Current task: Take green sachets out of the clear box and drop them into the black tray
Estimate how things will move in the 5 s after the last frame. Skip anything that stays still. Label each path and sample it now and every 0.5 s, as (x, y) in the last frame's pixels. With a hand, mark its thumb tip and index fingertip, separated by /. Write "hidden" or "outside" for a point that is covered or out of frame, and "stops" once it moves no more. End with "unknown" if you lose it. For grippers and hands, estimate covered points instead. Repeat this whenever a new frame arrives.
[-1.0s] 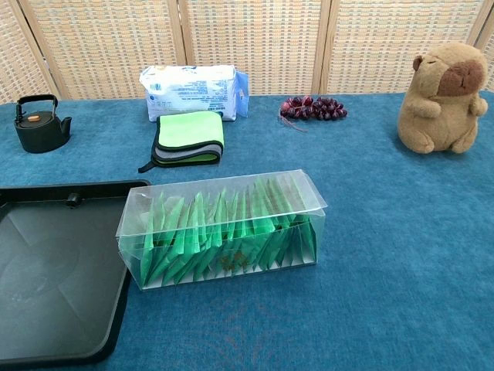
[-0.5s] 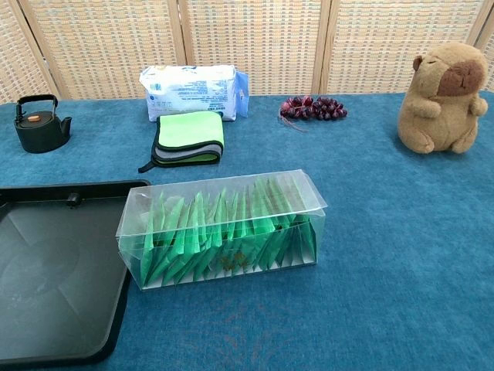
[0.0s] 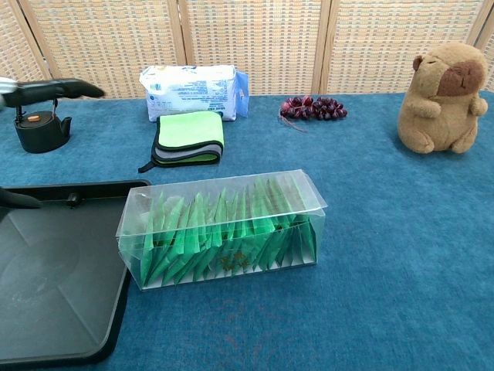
clear plastic box: (222, 230) (222, 230) (224, 226) (225, 219) (226, 212) stops
clear hinged box lid: (222, 202) (222, 202) (224, 201) (227, 186) (234, 166) (233, 143) (233, 132) (234, 141) stops
bunch of green sachets: (233, 230) (233, 230) (235, 227) (236, 222) (237, 216) stops
five-fingered robot hand: (41, 205)/(104, 94) (147, 229)/(215, 128) (190, 240)/(245, 147) (189, 211)/(237, 121) (189, 168)/(230, 80) (193, 133)/(228, 53) (187, 116)/(217, 56) (173, 123)/(194, 88) (167, 131)/(186, 105) (189, 164)/(216, 136) (222, 192)/(254, 163)

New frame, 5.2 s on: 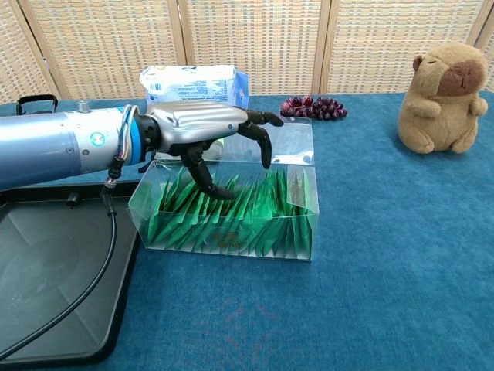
bunch of green sachets: (237, 214) (238, 216) (235, 215) (232, 214) (229, 213) (230, 205) (232, 190) (239, 163) (219, 118) (134, 110) (46, 150)
five-fingered robot hand: (234, 196)/(266, 168) (240, 201)/(270, 175) (232, 198)/(254, 181) (224, 194)/(240, 184) (226, 191)/(235, 187) (229, 183)/(235, 180) (231, 166)/(238, 161) (231, 134)/(238, 127) (205, 85)/(213, 75) (115, 77)/(122, 66) (14, 106)/(19, 95)

